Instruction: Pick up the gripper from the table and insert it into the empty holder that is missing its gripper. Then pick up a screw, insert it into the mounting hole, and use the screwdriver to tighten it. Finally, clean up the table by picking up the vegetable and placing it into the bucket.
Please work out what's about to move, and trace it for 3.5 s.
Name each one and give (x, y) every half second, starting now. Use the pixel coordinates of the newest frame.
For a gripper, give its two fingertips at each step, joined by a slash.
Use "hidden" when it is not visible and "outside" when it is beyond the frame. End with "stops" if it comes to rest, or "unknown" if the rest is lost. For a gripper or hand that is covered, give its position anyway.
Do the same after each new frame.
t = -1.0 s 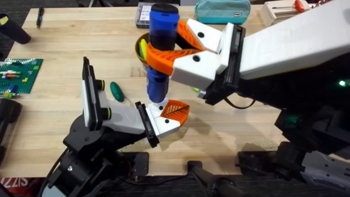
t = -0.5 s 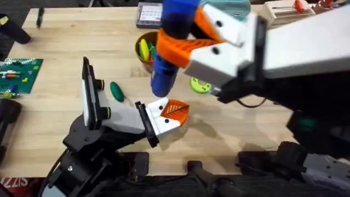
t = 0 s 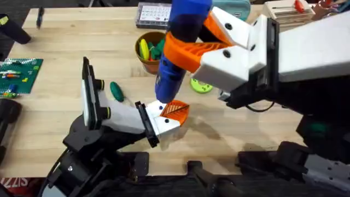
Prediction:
blue electric screwdriver: (180, 42) (173, 57) (168, 51) (163, 46) (161, 48) (160, 51) (164, 39) (171, 20)
right gripper: (167, 37)/(185, 13) (160, 48)/(175, 26) (154, 42)/(170, 21) (149, 37)/(164, 16) (147, 38)/(161, 17) (145, 39)/(159, 19) (149, 25)/(166, 11) (155, 3)/(177, 0)

